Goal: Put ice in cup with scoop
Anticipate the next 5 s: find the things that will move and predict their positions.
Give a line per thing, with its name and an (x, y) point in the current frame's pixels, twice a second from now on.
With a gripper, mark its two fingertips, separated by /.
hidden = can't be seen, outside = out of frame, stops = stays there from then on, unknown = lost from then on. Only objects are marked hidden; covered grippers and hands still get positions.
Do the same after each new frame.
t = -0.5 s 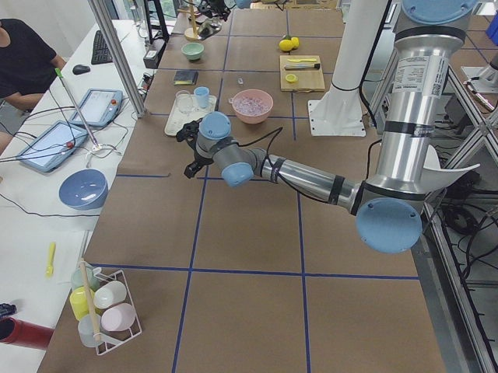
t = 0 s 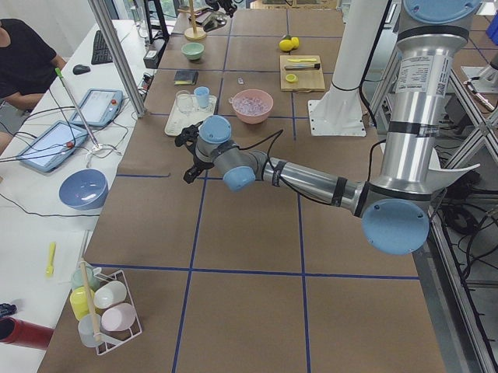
metal scoop: (217, 21) (223, 22) (228, 23) (235, 27) (241, 35) (246, 43) (249, 50) (250, 53) stops
robot's left gripper: (192, 181)/(208, 166) (196, 205)/(212, 188) (194, 227)/(210, 208) (193, 233)/(208, 212) (186, 225)/(201, 204) (185, 224)/(199, 204) (180, 227)/(195, 207) (179, 227)/(194, 208) (179, 228)/(194, 208) (180, 228)/(195, 209) (183, 228)/(198, 208)
robot's right gripper: (233, 18)/(230, 17) (239, 21)/(237, 19) (244, 27)/(244, 25) (250, 33)/(250, 31) (257, 40)/(257, 39) (265, 49)/(265, 47) (268, 54)/(267, 52) (267, 56)/(266, 55) (266, 57)/(265, 54) (259, 44)/(258, 38) (249, 23)/(249, 17)

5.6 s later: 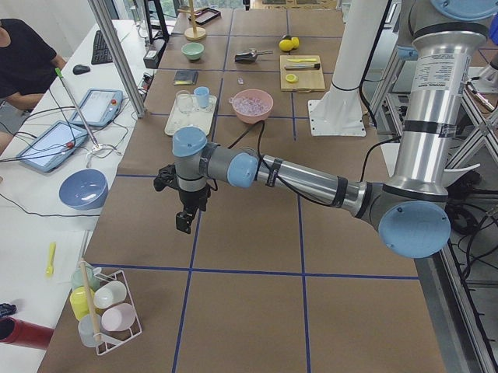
robot's left gripper: (188, 232)/(202, 212) (204, 259)/(215, 233) (214, 269)/(222, 241) (216, 271)/(224, 244) (217, 272)/(225, 244) (217, 272)/(225, 245) (218, 274)/(225, 246) (215, 273)/(219, 245) stops
robot's right gripper: (248, 12)/(245, 6) (249, 8)/(247, 2) (248, 7)/(247, 1) (249, 4)/outside stops

